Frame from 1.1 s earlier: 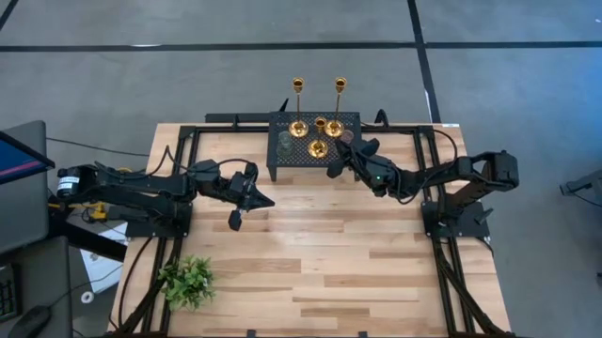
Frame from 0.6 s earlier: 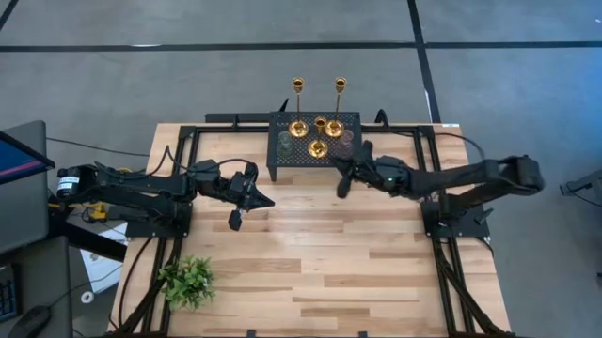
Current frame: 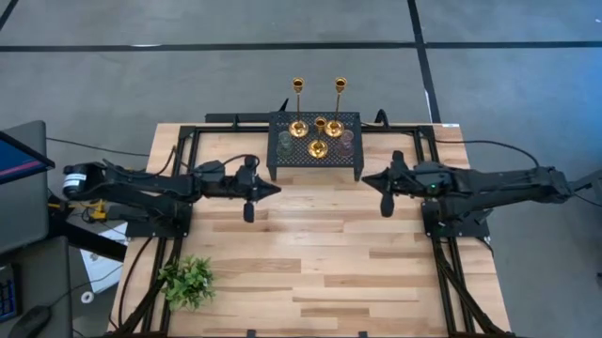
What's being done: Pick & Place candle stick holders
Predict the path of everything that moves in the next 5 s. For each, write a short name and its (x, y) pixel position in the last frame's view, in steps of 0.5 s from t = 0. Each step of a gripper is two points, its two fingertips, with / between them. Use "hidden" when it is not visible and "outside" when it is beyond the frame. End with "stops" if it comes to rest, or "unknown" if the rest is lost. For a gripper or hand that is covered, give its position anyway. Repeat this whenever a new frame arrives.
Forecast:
robot's left gripper: (280, 189)/(280, 189) (281, 169)/(281, 169) (288, 155)/(288, 155) (287, 147)/(287, 147) (285, 143)/(285, 143) (292, 160)/(292, 160) (279, 164)/(279, 164) (257, 163)/(257, 163) (244, 167)/(244, 167) (230, 164)/(230, 164) (225, 166)/(225, 166)
robot's right gripper: (362, 179)/(362, 178) (365, 180)/(365, 180) (365, 179)/(365, 179) (365, 179)/(365, 179) (365, 177)/(365, 177) (365, 180)/(365, 180) (378, 184)/(378, 184) (396, 177)/(396, 177) (412, 171)/(412, 171) stops

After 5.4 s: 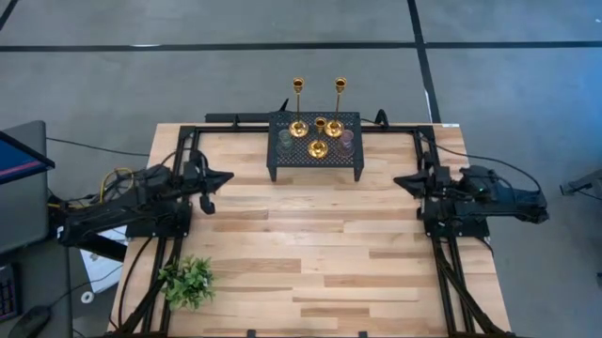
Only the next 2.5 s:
robot's left gripper: (235, 174)/(235, 174) (240, 183)/(240, 183) (240, 184)/(240, 184) (245, 192)/(245, 193) stops
robot's right gripper: (395, 179)/(395, 179) (380, 191)/(380, 191) (377, 201)/(377, 201) stops

